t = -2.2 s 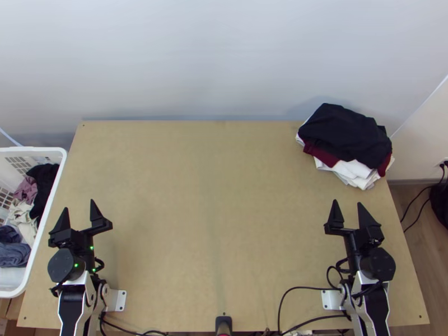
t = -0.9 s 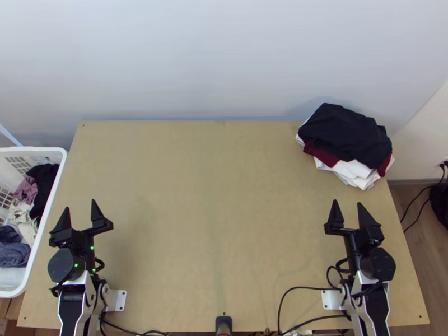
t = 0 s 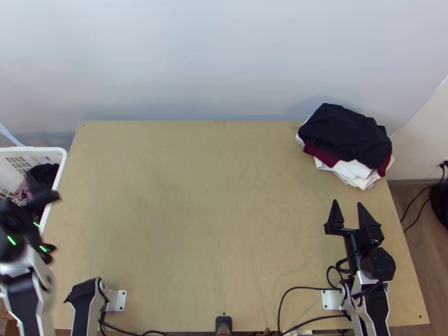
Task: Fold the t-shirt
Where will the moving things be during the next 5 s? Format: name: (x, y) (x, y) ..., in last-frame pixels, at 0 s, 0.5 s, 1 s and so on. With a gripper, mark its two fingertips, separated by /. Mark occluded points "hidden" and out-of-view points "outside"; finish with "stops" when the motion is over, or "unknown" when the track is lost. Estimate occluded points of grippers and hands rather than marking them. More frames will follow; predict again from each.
blue t-shirt: hidden (10, 249) (10, 249) (9, 246) hidden (3, 198) (33, 171) (108, 146) (210, 192) (201, 209) (193, 207)
robot's left gripper: (12, 174)/(12, 174) outside outside outside outside outside outside (95, 105)/(95, 105) (196, 140)/(196, 140) (169, 181)/(169, 181) (142, 183)/(142, 183)

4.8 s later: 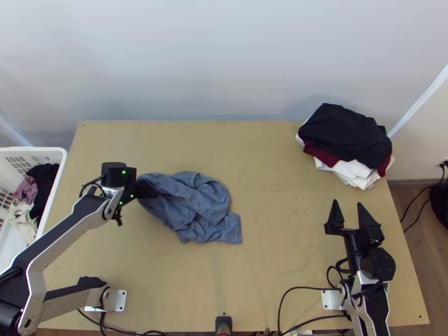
blue t-shirt: (194, 207) (192, 207) (191, 207) (191, 207) (191, 207) (191, 207) (191, 207) (190, 200) (180, 178) (140, 148) (132, 171)
robot's left gripper: (147, 181)/(147, 181) (137, 167)/(137, 167) (159, 171)/(159, 171) (190, 177)/(190, 177) (195, 179)/(195, 179) (193, 178)/(193, 178) (187, 174)/(187, 174) (174, 133)/(202, 144) (144, 85)/(182, 91) (52, 34)/(52, 34) (122, 74)/(166, 84)
robot's right gripper: (348, 200)/(348, 200) (348, 200)/(348, 200) (348, 200)/(348, 200) (348, 200)/(348, 200) (348, 200)/(348, 200) (348, 200)/(348, 200) (348, 200)/(348, 200) (348, 200)/(348, 200) (343, 200)/(343, 200) (341, 200)/(341, 200) (363, 195)/(363, 195)

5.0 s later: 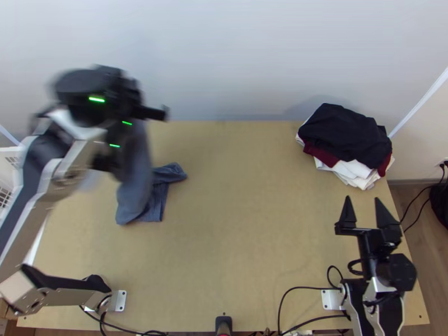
blue t-shirt: (132, 171) (189, 186) stops
robot's left gripper: (122, 74)/(166, 84) (223, 127)/(223, 127) (266, 168)/(266, 168) (282, 172)/(282, 172) (280, 148)/(280, 148) (204, 97)/(204, 97) (150, 103)/(150, 103) (104, 107)/(104, 107) (102, 127)/(102, 127) (92, 127)/(92, 127) (90, 128)/(90, 128)
robot's right gripper: (363, 195)/(363, 195) (388, 173)/(388, 173) (383, 157)/(383, 157) (351, 161)/(351, 161) (342, 167)/(342, 167) (301, 182)/(301, 182) (258, 205)/(258, 205) (248, 201)/(248, 201) (241, 200)/(241, 200) (234, 191)/(234, 191) (236, 186)/(236, 186)

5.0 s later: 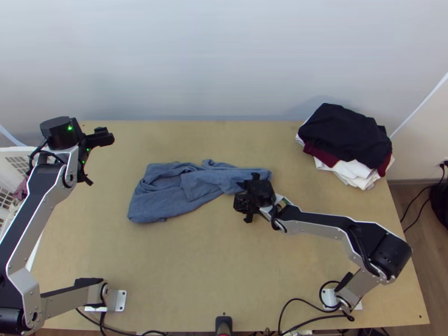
blue t-shirt: (190, 188) (190, 188) (190, 187) (191, 185) (192, 184) (192, 184) (193, 184) (191, 173) (187, 159) (184, 146) (196, 170)
robot's left gripper: (90, 128)/(90, 128) (90, 130)/(90, 130) (98, 139)/(98, 139) (117, 171)/(117, 171) (129, 180)/(129, 180) (140, 181)/(140, 181) (145, 184)/(145, 184) (141, 177)/(141, 177) (112, 127)/(112, 127) (81, 111)/(81, 111) (134, 193)/(134, 193)
robot's right gripper: (236, 186)/(236, 186) (234, 183)/(234, 183) (241, 163)/(241, 163) (253, 148)/(253, 148) (256, 146)/(256, 146) (257, 146)/(257, 146) (260, 145)/(260, 145) (265, 133)/(265, 133) (264, 100)/(264, 100) (257, 95)/(299, 74) (269, 128)/(277, 123)

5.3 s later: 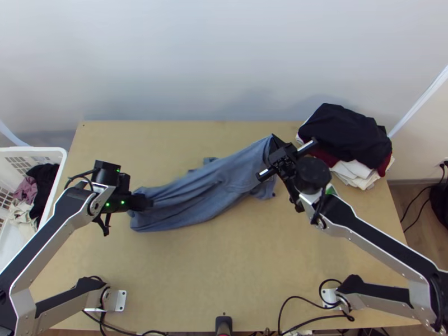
blue t-shirt: (205, 191) (204, 192) (204, 192) (204, 192) (204, 192) (193, 175) (180, 149) (173, 115) (174, 104) (214, 133) (211, 155)
robot's left gripper: (143, 201)/(143, 201) (134, 192)/(134, 192) (130, 208)/(130, 208) (127, 208)/(127, 208) (139, 201)/(139, 201) (108, 155)/(108, 155) (75, 106)/(75, 106) (53, 73)/(53, 73) (21, 68)/(21, 68) outside (17, 165)/(38, 153)
robot's right gripper: (258, 140)/(287, 121) (260, 142)/(282, 128) (257, 147)/(284, 129) (256, 148)/(283, 130) (269, 140)/(269, 140) (262, 130)/(285, 117) (256, 102)/(290, 92) (258, 49)/(297, 50) (301, 9)/(348, 15) (404, 33)/(439, 33) (424, 111)/(424, 111)

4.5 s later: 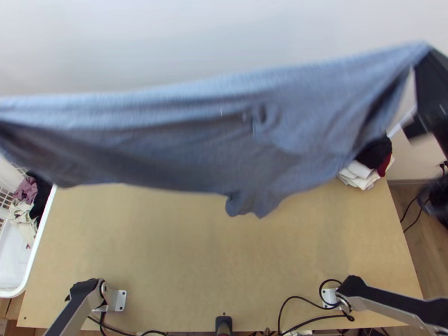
blue t-shirt: (214, 133) (211, 155) (208, 177) (205, 199) (199, 188) stops
robot's left gripper: outside (17, 165)/(38, 153) (85, 191)/(104, 175) (102, 162)/(108, 156) (116, 147)/(116, 147) (112, 131)/(112, 131) (96, 128)/(96, 128) (78, 130)/(78, 130) (72, 132)/(72, 132) (71, 133)/(71, 133) (69, 140)/(69, 140)
robot's right gripper: (404, 33)/(439, 33) (424, 111)/(424, 111) (288, 135)/(296, 131) (282, 110)/(282, 110) (274, 118)/(274, 118) (284, 114)/(284, 114) (294, 160)/(294, 160) (297, 213)/(297, 213) (289, 218)/(289, 218) (283, 218)/(283, 218) (277, 219)/(277, 219)

